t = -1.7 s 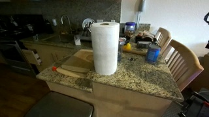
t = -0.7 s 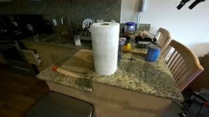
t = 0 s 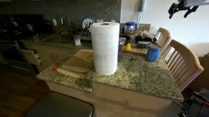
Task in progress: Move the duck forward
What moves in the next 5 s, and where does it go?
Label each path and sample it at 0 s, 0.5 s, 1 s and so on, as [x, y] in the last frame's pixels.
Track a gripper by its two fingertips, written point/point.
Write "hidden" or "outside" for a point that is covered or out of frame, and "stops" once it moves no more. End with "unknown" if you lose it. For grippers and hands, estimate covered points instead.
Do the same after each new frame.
gripper: [184, 17]/[170, 18] [181, 19]/[168, 20] [160, 40]/[149, 40] [155, 39]/[145, 39] [148, 35]/[139, 32] [142, 41]/[133, 39] [137, 44]/[128, 43] [137, 44]/[127, 44] [133, 46]/[124, 45] stops

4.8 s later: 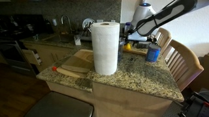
yellow rubber duck: [127, 47] [126, 47] [126, 47] [126, 47] [125, 47] [125, 46] [124, 41] [125, 28] [135, 27] [144, 44] [145, 64]
gripper: [132, 46]/[123, 45] [133, 47]/[124, 46] [132, 47]/[124, 46] [129, 50]/[121, 48] [126, 50]/[123, 49] [125, 49]/[124, 48] [124, 42]/[122, 42] [124, 25]/[123, 25] [140, 23]/[139, 22] [149, 40]/[147, 40] [151, 67]/[149, 67]

